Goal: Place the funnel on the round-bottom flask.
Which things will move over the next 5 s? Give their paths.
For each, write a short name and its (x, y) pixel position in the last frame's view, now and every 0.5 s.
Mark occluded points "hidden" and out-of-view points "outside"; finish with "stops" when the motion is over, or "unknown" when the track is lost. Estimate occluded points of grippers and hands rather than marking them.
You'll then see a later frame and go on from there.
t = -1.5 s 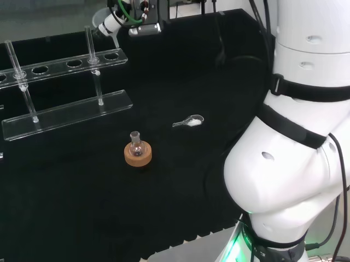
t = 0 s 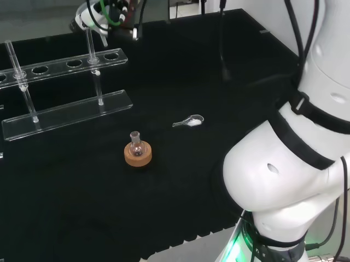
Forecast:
translucent plastic funnel: (92, 22) (112, 40) (136, 54) (139, 54) (144, 62) (145, 73) (142, 83) (139, 92) (135, 99) (131, 102) (132, 106)
robot's hand: (90, 26) (110, 47) (131, 60) (135, 62) (142, 72) (145, 82) (143, 96) (140, 104) (136, 107) (133, 110) (134, 114)

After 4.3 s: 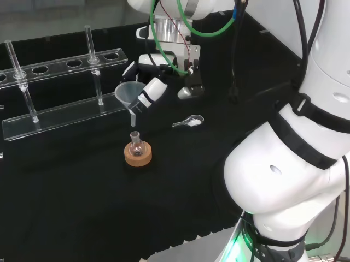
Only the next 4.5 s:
translucent plastic funnel: (131, 100) (132, 104) (132, 107) (132, 108) (134, 108) (138, 110) (136, 117) (134, 121) (134, 123) (135, 125)
robot's hand: (134, 108) (133, 113) (134, 115) (134, 115) (136, 115) (140, 116) (137, 125) (134, 128) (137, 132) (137, 136)

